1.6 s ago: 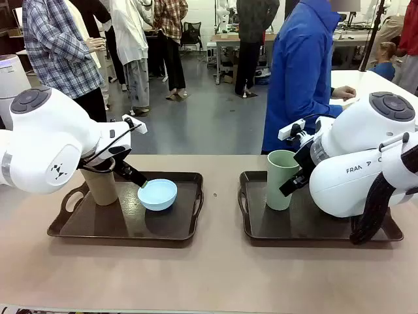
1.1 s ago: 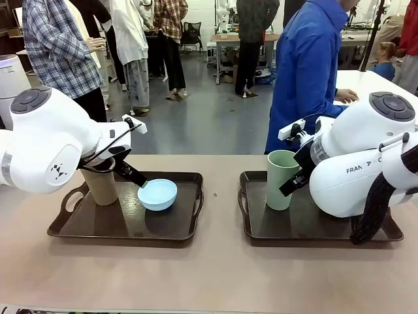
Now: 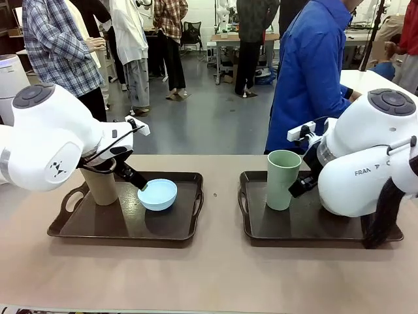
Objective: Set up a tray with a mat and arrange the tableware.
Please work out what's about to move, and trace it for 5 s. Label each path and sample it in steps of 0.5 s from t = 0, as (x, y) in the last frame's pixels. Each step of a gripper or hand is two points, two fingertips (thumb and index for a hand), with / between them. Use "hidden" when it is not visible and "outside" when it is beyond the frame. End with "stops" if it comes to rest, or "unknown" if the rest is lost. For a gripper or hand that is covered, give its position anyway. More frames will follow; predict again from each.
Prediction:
beige cloth mat: hidden hidden hidden (364, 77) (348, 97) (327, 114) (309, 120) (286, 124) (284, 131) (291, 137) (299, 143)
hand on the left: outside outside outside (371, 74)/(375, 81) (349, 94)/(353, 102) (318, 113)/(318, 117) (297, 116)/(294, 121) (270, 118)/(266, 124) (264, 122)/(259, 128) (271, 127)/(266, 132) (277, 132)/(272, 137)
hand on the right: (357, 101)/(364, 99) (356, 88)/(364, 87) (356, 76)/(363, 75) (352, 74)/(361, 74) (342, 88)/(350, 89) (329, 101)/(334, 104) (315, 108)/(318, 112) (299, 114)/(303, 117) (300, 122)/(305, 125) (309, 129)/(314, 132) (318, 135)/(324, 139)
robot's left gripper: (143, 188)/(123, 173) (114, 184)/(90, 169) (93, 163)/(78, 168) (41, 147)/(36, 168) (32, 172)/(23, 193) (35, 166)/(23, 185) (32, 165)/(19, 184) stops
robot's right gripper: (321, 183)/(296, 196) (343, 185)/(308, 196) (375, 170)/(350, 160) (417, 192)/(409, 169) outside outside outside stops

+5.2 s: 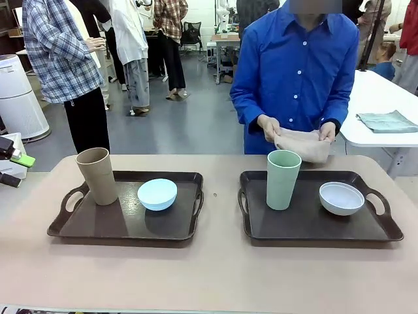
beige cloth mat: (302, 145) (297, 142) (291, 139) (289, 132) (300, 126) (299, 124) (290, 124) (284, 122) (284, 125) (287, 129) (280, 128)
hand on the left: (280, 133)/(275, 139) (274, 129)/(269, 135) (268, 125)/(264, 131) (266, 124)/(261, 130) (280, 110)/(279, 117) (292, 93)/(290, 108) (287, 87)/(286, 107) (274, 88)/(278, 103) (278, 92)/(278, 103) (281, 96)/(280, 103) (276, 99)/(275, 104)
hand on the right: (321, 137)/(327, 141) (315, 134)/(321, 138) (309, 130)/(315, 134) (305, 120)/(312, 124) (304, 106)/(312, 109) (297, 101)/(302, 106) (287, 101)/(291, 108) (280, 96)/(287, 103) (280, 94)/(286, 101) (281, 93)/(285, 99) (291, 96)/(292, 100)
robot's left gripper: (32, 165)/(19, 184) (32, 165)/(20, 184) (32, 165)/(20, 184) (32, 165)/(19, 184) (65, 133)/(55, 140) (138, 124)/(131, 113) (209, 132)/(202, 120) (209, 128)/(202, 116) (214, 130)/(213, 115) (226, 151)/(233, 132) (229, 154)/(236, 135)
robot's right gripper: outside outside outside outside outside outside/(402, 163) (410, 180)/(372, 171) (410, 181)/(373, 171) (392, 177)/(357, 170) (386, 182)/(352, 175) (386, 182)/(352, 175)

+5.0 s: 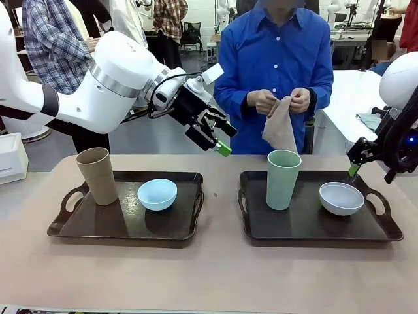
green cup: (282, 180) (282, 180) (282, 180) (282, 180) (282, 180) (282, 180) (284, 181) (285, 181) (285, 180) (286, 178) (284, 171)
pale gray bowl: (342, 198) (342, 198) (342, 198) (342, 198) (342, 198) (342, 198) (342, 198) (341, 198) (341, 197) (340, 196) (346, 188)
beige cloth mat: (280, 128) (282, 123) (287, 115) (290, 107) (279, 104) (277, 110) (286, 112) (289, 113) (283, 113) (277, 114) (274, 113)
hand on the left: (276, 99)/(275, 104) (265, 99)/(267, 104) (253, 93)/(256, 99) (244, 82)/(247, 88) (257, 54)/(258, 62) (281, 58)/(280, 65) (286, 75)/(283, 81) (284, 84)/(280, 89) (280, 78)/(276, 84) (276, 73)/(272, 78) (267, 69)/(264, 74)
hand on the right: (291, 96)/(292, 100) (313, 96)/(317, 99) (334, 93)/(333, 97) (347, 93)/(344, 98) (326, 113)/(323, 120) (299, 87)/(301, 101) (295, 76)/(298, 86) (294, 72)/(295, 78) (288, 72)/(289, 78) (282, 71)/(283, 77) (287, 68)/(287, 74)
robot's left gripper: (229, 154)/(236, 135) (228, 176)/(235, 159) (245, 190)/(248, 171) (257, 193)/(258, 172) (264, 184)/(264, 165) (273, 184)/(274, 167) (279, 194)/(280, 177) (287, 196)/(287, 185) (288, 193)/(287, 181) (287, 191)/(286, 184) (286, 195)/(284, 180)
robot's right gripper: (386, 182)/(352, 175) (388, 182)/(354, 181) (384, 193)/(352, 193) (380, 198)/(348, 198) (375, 198)/(344, 198) (375, 197)/(344, 197) (374, 199)/(344, 200) (365, 202)/(344, 203) (362, 204)/(346, 204) (355, 199)/(352, 199) (355, 198)/(353, 198)

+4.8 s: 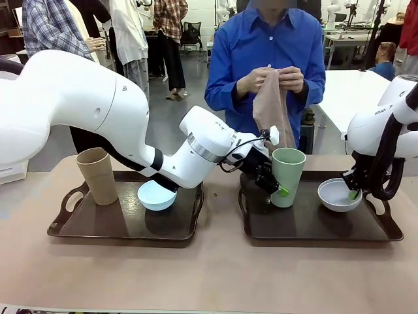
green cup: (286, 177) (282, 162) (278, 148) (274, 133) stops
pale gray bowl: (340, 195) (355, 178) (371, 161) (387, 144) stops
beige cloth mat: (273, 114) (275, 111) (277, 107) (280, 103) (298, 136) (316, 169) (324, 194) (324, 213) (325, 220) (324, 215) (323, 216)
hand on the left: (274, 70)/(270, 75) (257, 68)/(255, 72) (241, 66)/(240, 70) (224, 63)/(225, 68) (238, 113)/(240, 120) (251, 162)/(255, 173) (252, 179)/(253, 190) (243, 173)/(240, 185) (244, 166)/(238, 170) (238, 162)/(236, 167) (236, 141)/(234, 146)
hand on the right: (278, 71)/(279, 77) (300, 63)/(299, 70) (322, 56)/(319, 64) (344, 48)/(340, 58) (370, 100)/(371, 112) (396, 153)/(403, 165) (393, 175)/(402, 185) (371, 176)/(379, 182) (356, 169)/(366, 171) (349, 161)/(355, 164) (312, 139)/(312, 144)
robot's left gripper: (288, 191)/(287, 185) (283, 192)/(281, 177) (278, 160)/(277, 145) (273, 154)/(273, 137) stops
robot's right gripper: (355, 198)/(353, 198) (356, 198)/(354, 198) (380, 176)/(378, 176) (405, 147)/(402, 147) stops

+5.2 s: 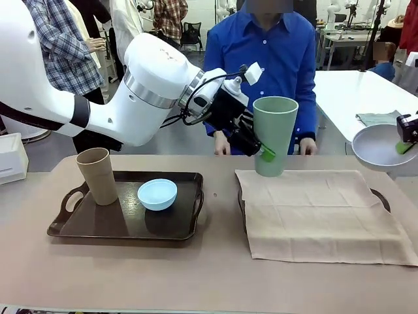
green cup: (274, 136) (274, 158) (280, 169) (281, 175) (281, 180) stops
pale gray bowl: (385, 147) (355, 175) (351, 184) (346, 191) (341, 197) (339, 199) stops
teal cloth mat: (388, 122) (388, 122) (388, 122) (388, 122) (388, 122) (388, 122) (388, 122) (388, 122) (388, 122) (388, 122) (377, 118)
hand on the left: (229, 154)/(222, 156) outside outside outside outside outside (320, 133)/(320, 137) (347, 117)/(349, 122) (371, 118)/(374, 124) (396, 119)/(399, 126) (386, 117)/(389, 124)
hand on the right: (302, 153)/(309, 156) (309, 154)/(315, 157) (313, 154)/(319, 157) (307, 153)/(312, 156) (301, 152)/(306, 155) (310, 136)/(315, 138) (324, 117)/(329, 118) (338, 102)/(344, 101) (351, 104)/(357, 104) (364, 107)/(371, 107) (360, 105)/(366, 105)
robot's left gripper: (271, 159)/(272, 142) (274, 176)/(274, 161) (278, 188)/(279, 172) (281, 192)/(283, 175) (279, 198)/(281, 181) (279, 199)/(281, 181) (278, 200)/(280, 180) (273, 201)/(273, 183) (250, 187)/(245, 174) (205, 165)/(191, 154) (172, 158)/(156, 148)
robot's right gripper: (402, 152)/(399, 152) (369, 179)/(366, 179) (364, 187)/(362, 187) (358, 196)/(356, 196) (352, 200)/(350, 200) (362, 199)/(339, 198) (365, 200)/(344, 199) (380, 188)/(352, 190) (405, 182)/(373, 186) outside/(393, 169) outside/(406, 159)

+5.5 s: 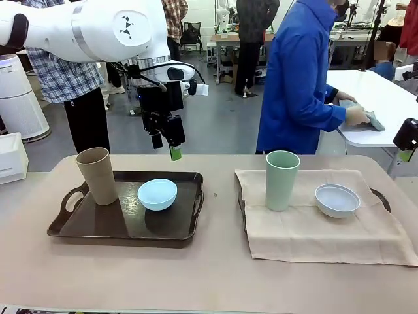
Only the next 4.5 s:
teal cloth mat: (362, 114) (348, 112) (334, 110) (302, 110) (258, 110) (214, 111) (194, 118) (174, 125) (164, 127) (160, 127)
hand on the left: (368, 113)/(370, 121) (346, 107)/(347, 116) (325, 101)/(325, 111) (290, 98)/(288, 106) (247, 96)/(242, 103) (203, 95)/(195, 99) (185, 100)/(176, 104) (166, 105)/(157, 108) (154, 108)/(144, 112) (146, 109)/(136, 115)
hand on the right: (350, 101)/(357, 103) (343, 99)/(350, 100) (336, 96)/(343, 98) (310, 96)/(316, 99) (270, 98)/(276, 104) (231, 101)/(236, 108) (212, 109)/(216, 117) (192, 118)/(197, 125) (183, 120)/(188, 127) (180, 116)/(186, 124)
robot's left gripper: (176, 159)/(159, 149) (176, 159)/(159, 149) (150, 161)/(132, 153) (99, 139)/(75, 137) (55, 118)/(46, 130) (23, 119)/(31, 149) (24, 120)/(28, 151) (20, 126)/(20, 155) (5, 132)/outside (17, 139)/(7, 166)
robot's right gripper: outside/(404, 158) outside/(404, 158) outside/(416, 166) outside outside outside outside outside outside outside

